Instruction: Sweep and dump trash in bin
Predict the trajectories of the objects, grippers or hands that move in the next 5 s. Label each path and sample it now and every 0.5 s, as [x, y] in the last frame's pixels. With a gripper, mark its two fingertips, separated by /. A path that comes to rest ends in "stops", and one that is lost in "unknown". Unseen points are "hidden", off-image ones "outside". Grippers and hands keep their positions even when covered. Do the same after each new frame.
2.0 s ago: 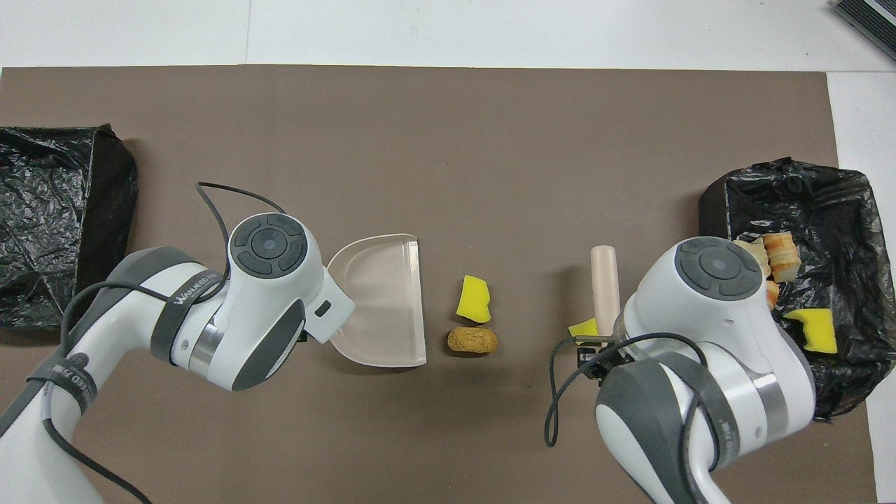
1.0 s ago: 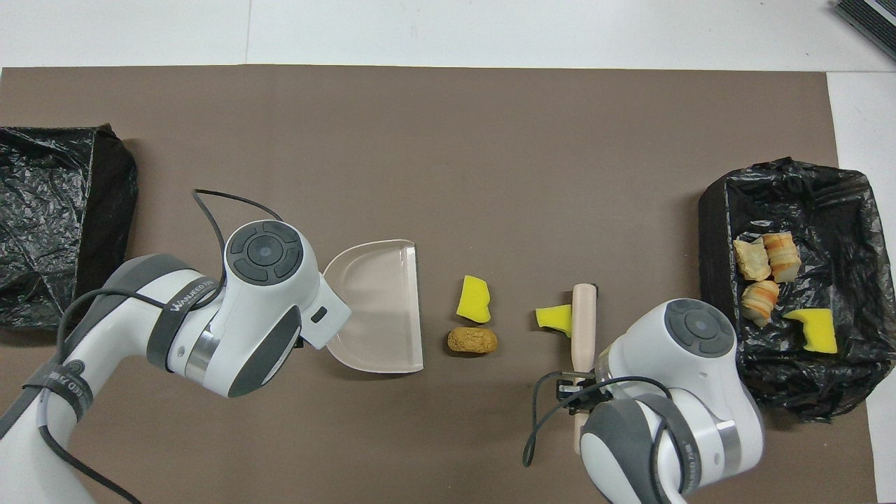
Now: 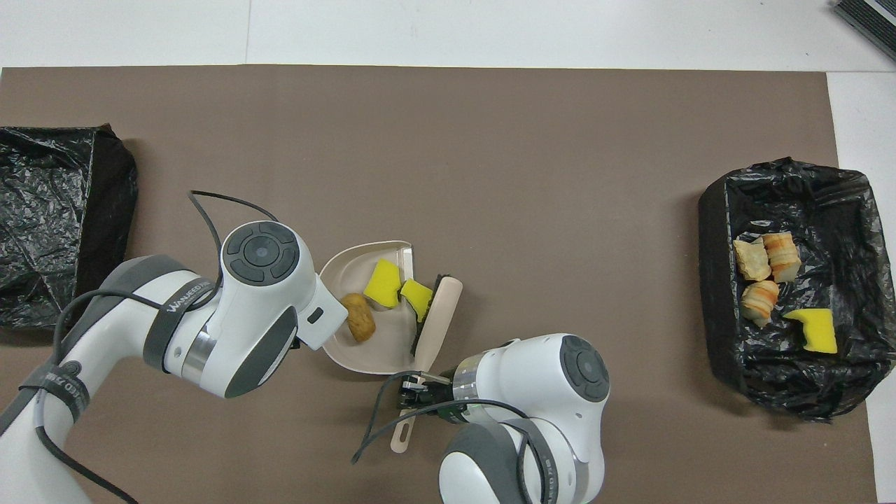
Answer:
beige dustpan: [354, 309] [353, 309] [353, 309] [353, 309] [353, 309] [353, 309] [352, 309] [351, 309] [350, 309] [304, 288] [236, 257]
beige hand brush: [426, 361] [401, 358] [460, 352] [431, 346] [439, 344] [479, 363] [478, 397] [458, 415] stops
larger yellow sponge piece: [382, 283] [385, 281] [385, 283] [363, 278] [350, 276] [350, 276] [349, 276] [348, 276] [347, 276] [309, 253] [240, 220]
smaller yellow sponge piece: [416, 297] [420, 298] [420, 298] [396, 296] [383, 295] [385, 295] [384, 295] [384, 295] [384, 295] [345, 274] [278, 243]
brown potato-like piece: [358, 316] [375, 325] [375, 326] [373, 326] [372, 326] [372, 326] [372, 326] [371, 326] [370, 326] [330, 308] [264, 279]
robot's left gripper: [293, 319]/[292, 301] [292, 320]/[292, 302] [291, 320]/[291, 303] [291, 320]/[291, 303] [291, 320]/[291, 303] [291, 320]/[291, 303] [291, 320]/[291, 303] [290, 320]/[289, 303] [290, 320]/[289, 303] [245, 299]/[245, 280] [150, 264]/[150, 243]
robot's right gripper: [414, 408]/[402, 404] [388, 406]/[374, 402] [476, 398]/[461, 399] [429, 389]/[415, 390] [429, 398]/[414, 399] [502, 413]/[486, 414] [481, 463]/[465, 463] [465, 467]/[450, 468] [465, 467]/[450, 468] [464, 467]/[449, 468] [464, 460]/[444, 460]

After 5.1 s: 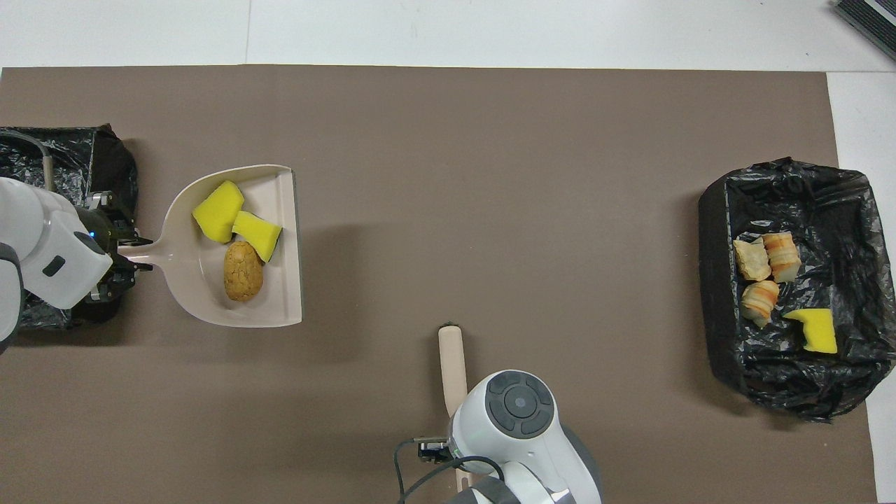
beige dustpan: [214, 248] [202, 251] [151, 243] [60, 222] hidden hidden hidden hidden [83, 213] [256, 215] [371, 210]
larger yellow sponge piece: [217, 210] [206, 215] [157, 205] [61, 180] hidden hidden [9, 189] [32, 211] hidden hidden [32, 211]
smaller yellow sponge piece: [256, 234] [246, 237] [197, 228] [97, 207] hidden hidden [56, 194] [66, 190] hidden hidden [66, 190]
brown potato-like piece: [242, 270] [233, 275] [184, 267] [83, 246] hidden hidden hidden [56, 272] stops
robot's left gripper: [141, 263]/[140, 243] [131, 271]/[131, 250] [91, 267]/[91, 246] outside outside outside outside outside outside [215, 248]/[207, 230] [351, 262]/[336, 252]
robot's right gripper: [469, 458]/[437, 458] [492, 414]/[439, 411] [551, 353]/[497, 348] [682, 300]/[618, 293] [848, 247]/[773, 239] [884, 257]/[803, 249] [894, 266]/[811, 257] [882, 266]/[800, 259] stops

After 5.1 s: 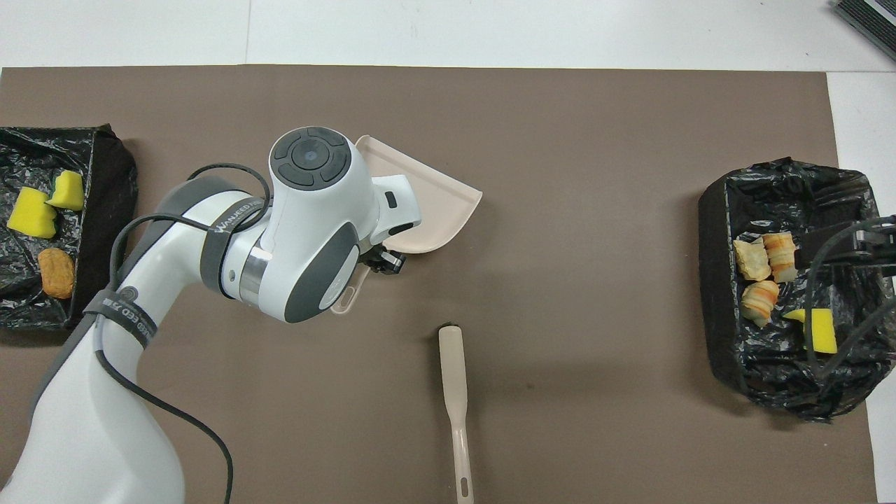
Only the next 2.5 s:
beige dustpan: [406, 209] [414, 202] [424, 206] stops
robot's left gripper: [375, 263]/[358, 255] [402, 252]/[384, 250] [426, 250]/[409, 249] [405, 233]/[352, 235] [227, 225]/[169, 219] [123, 236]/[52, 222]

